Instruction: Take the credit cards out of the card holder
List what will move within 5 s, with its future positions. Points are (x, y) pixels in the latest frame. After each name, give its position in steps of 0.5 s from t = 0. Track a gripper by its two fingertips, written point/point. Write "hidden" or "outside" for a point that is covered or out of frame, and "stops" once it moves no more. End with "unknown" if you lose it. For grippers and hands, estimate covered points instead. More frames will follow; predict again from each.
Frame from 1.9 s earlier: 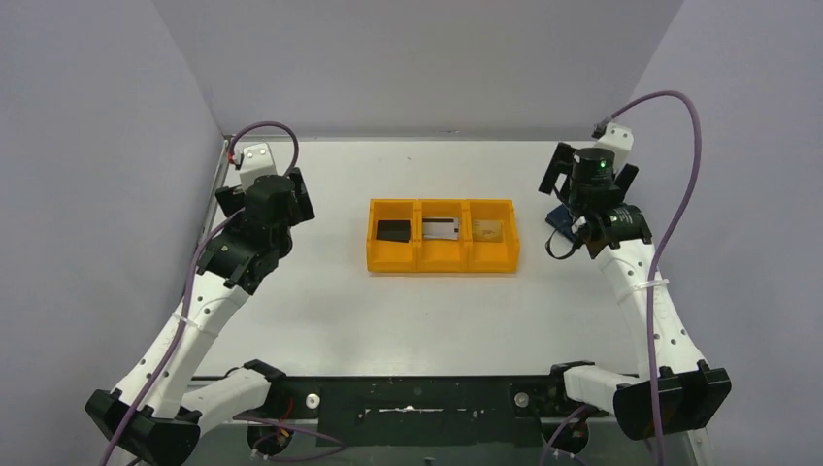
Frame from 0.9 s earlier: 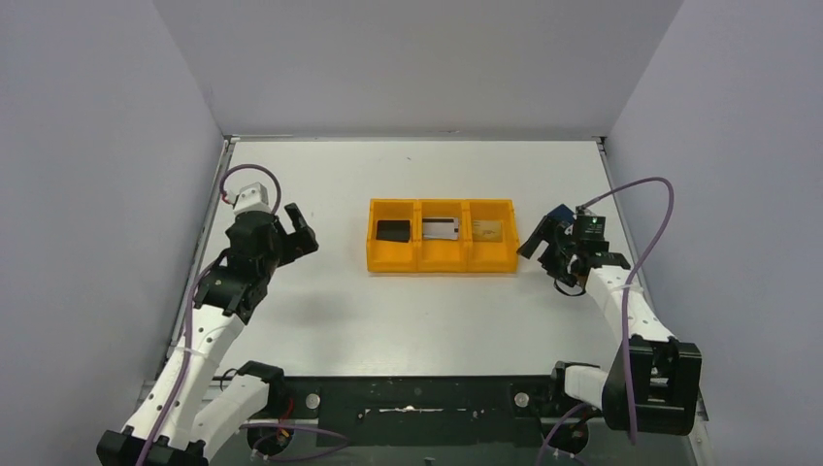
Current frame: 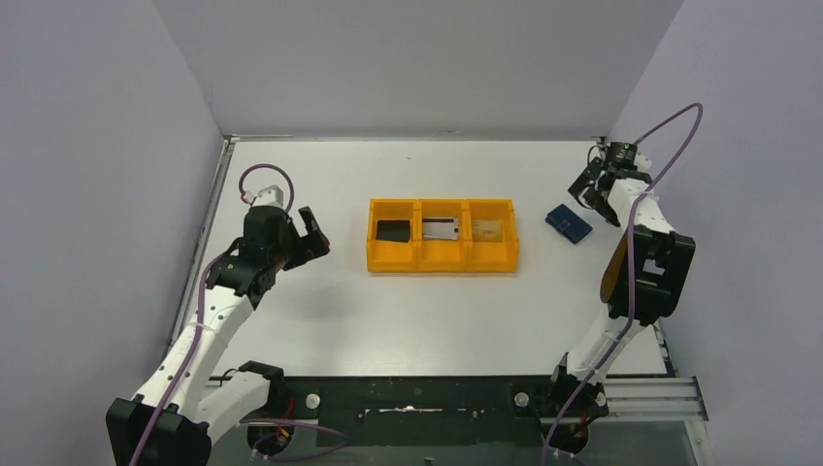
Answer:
blue card holder: (568, 223) (563, 236) (558, 250) (555, 264) (558, 278) (536, 311) (481, 317) (476, 318) (478, 319) (465, 314) (427, 316)
robot's right gripper: (575, 190)/(602, 213) (558, 207)/(585, 227) (549, 241)/(572, 261) (556, 207)/(586, 226) (541, 249)/(568, 267) (527, 283)/(550, 304) (467, 304)/(492, 318) (449, 298)/(482, 305) (460, 307)/(470, 308) (457, 304)/(458, 304) (414, 297)/(414, 298)

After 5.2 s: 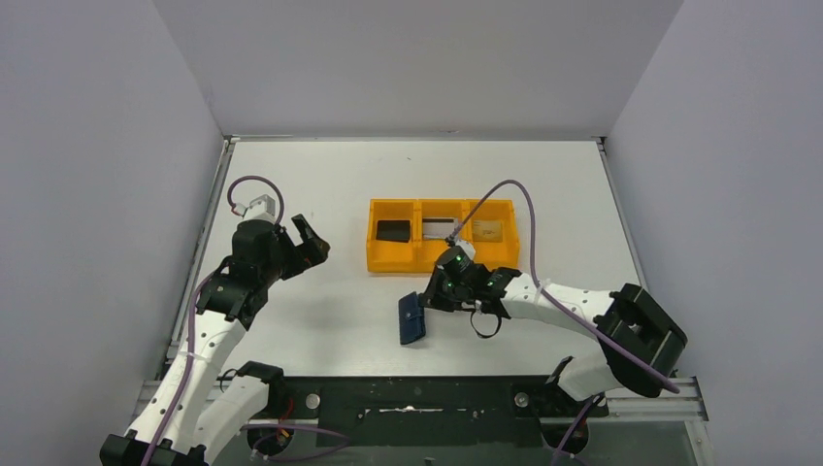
robot's left gripper: (295, 259)/(327, 244) (301, 267)/(331, 251) (312, 289)/(336, 272) (337, 298)/(351, 284) (342, 306)/(357, 295) (359, 323)/(378, 317) (373, 325)/(391, 320) (375, 320)/(390, 315) (378, 324)/(392, 319) (388, 326)/(401, 324) (393, 329)/(398, 328)
robot's right gripper: (417, 304)/(417, 305) (426, 300)/(441, 304) (422, 297)/(452, 307) (393, 312)/(416, 313) (406, 319)/(420, 319) (411, 318)/(415, 318) (406, 318)/(409, 318) (401, 324)/(414, 325) (409, 327)/(414, 327) (410, 326)/(413, 327) (407, 324)/(407, 324)

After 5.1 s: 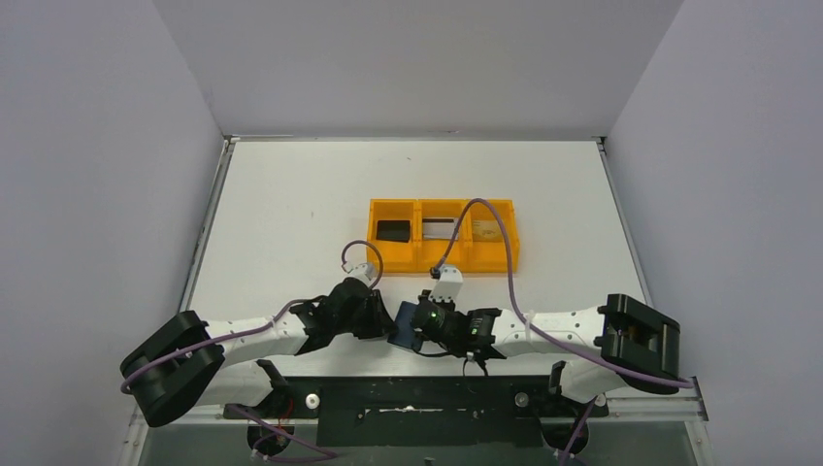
robot's left gripper: (393, 329)/(397, 328) (393, 330)/(396, 329) (394, 330)/(395, 330) (392, 330)/(393, 329) (385, 329)/(389, 328) (389, 322)/(397, 321) (389, 315)/(405, 315) (358, 301)/(379, 296) (360, 314)/(382, 309) (371, 310)/(392, 306) (394, 304)/(411, 301)
robot's right gripper: (409, 324)/(409, 324) (398, 328)/(411, 328) (413, 327)/(414, 328) (426, 326)/(426, 326) (437, 334)/(441, 335) (434, 330)/(435, 331) (420, 321)/(421, 321) (393, 304)/(393, 304) (436, 317)/(437, 318) (459, 322)/(462, 323) (458, 321)/(459, 321)

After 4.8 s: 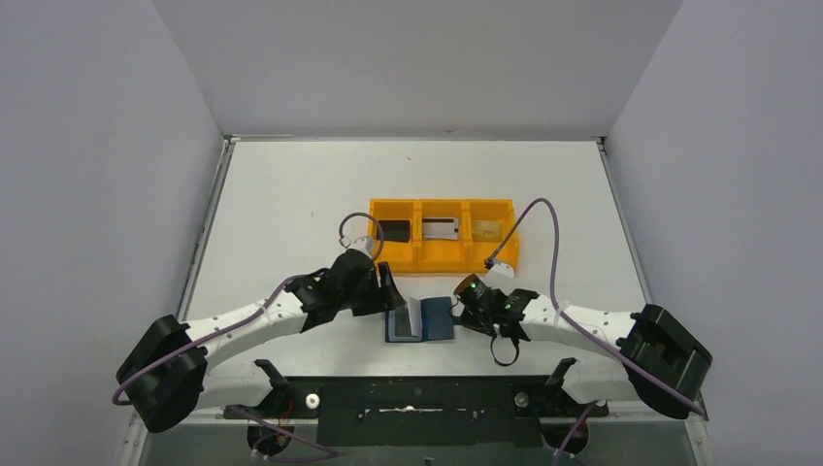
robot's left gripper: (385, 305)/(404, 302) (407, 305)/(422, 302) (415, 315)/(427, 312) (434, 314)/(442, 313) (435, 324)/(439, 324) (433, 329)/(436, 329) (422, 317)/(431, 316) (403, 313)/(415, 312) (406, 317)/(412, 316) stops
robot's right gripper: (458, 321)/(459, 321) (459, 323)/(460, 323) (459, 323)/(461, 324) (448, 308)/(460, 315) (449, 295)/(455, 298) (430, 298)/(431, 299) (434, 311)/(436, 312) (429, 312)/(432, 314) (418, 316)/(423, 318) (422, 317)/(422, 317) (427, 321)/(427, 321)

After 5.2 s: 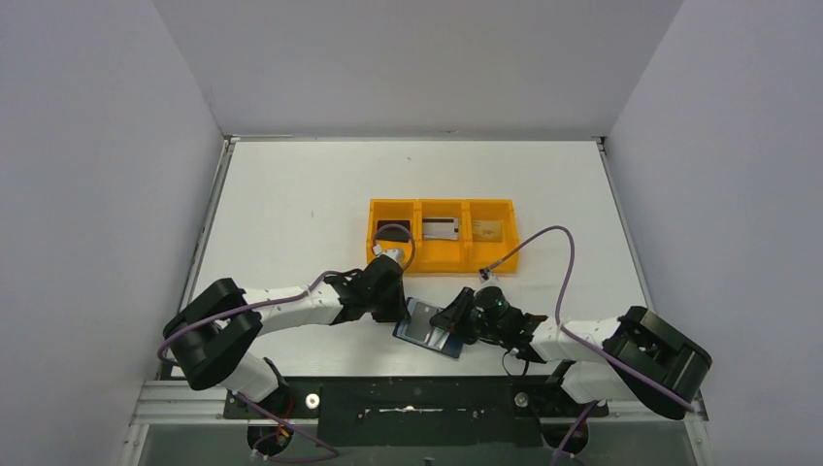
blue card holder: (431, 327) (428, 327) (426, 326) (425, 326) (418, 323) (413, 320) (415, 319) (419, 318) stops
robot's left gripper: (410, 318)/(410, 318) (409, 317)/(409, 317) (408, 317)/(408, 317) (400, 318)/(401, 318) (389, 318)/(403, 318) (391, 315)/(397, 315) (393, 314)/(394, 314) (399, 313)/(399, 313) stops
robot's right gripper: (428, 323)/(429, 325) (426, 325)/(426, 325) (429, 328)/(429, 328) (428, 327)/(428, 327) (408, 317)/(408, 317) (407, 315)/(409, 316) (408, 315)/(409, 316) (417, 317)/(417, 317) (409, 322)/(414, 323) (418, 321)/(423, 322) (416, 319)/(416, 319)

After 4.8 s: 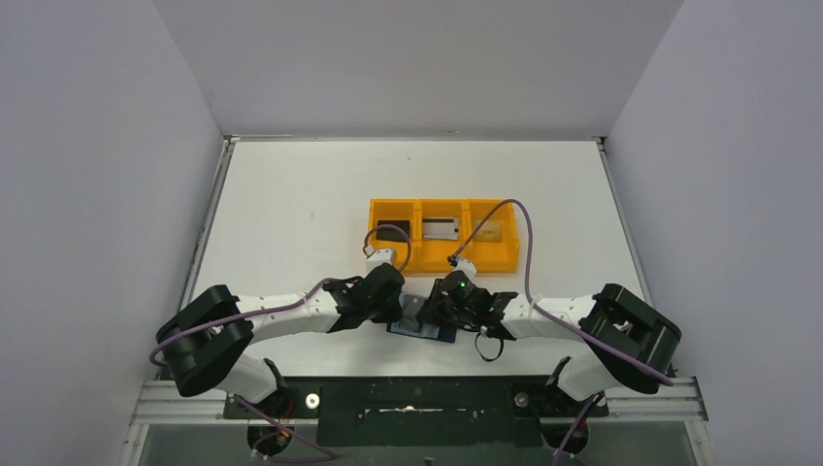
black credit card: (413, 312) (413, 311) (414, 311) (415, 310) (418, 311) (422, 311) (425, 312) (426, 313) (428, 314) (436, 315) (438, 315)
robot's left gripper: (402, 314)/(402, 314) (401, 313)/(401, 313) (402, 313)/(402, 313) (401, 313)/(401, 313) (401, 313)/(401, 313) (402, 315)/(403, 315) (396, 313)/(410, 313) (409, 319)/(416, 319) (410, 322)/(412, 322) (408, 321)/(413, 320) (416, 318)/(423, 319)
robot's right gripper: (414, 319)/(418, 320) (420, 319)/(420, 319) (419, 318)/(422, 319) (413, 315)/(416, 317) (420, 315)/(420, 315) (429, 317)/(429, 317) (427, 317)/(431, 319) (426, 314)/(431, 318) (429, 317)/(431, 318) (436, 316)/(436, 316) (438, 318)/(438, 318)

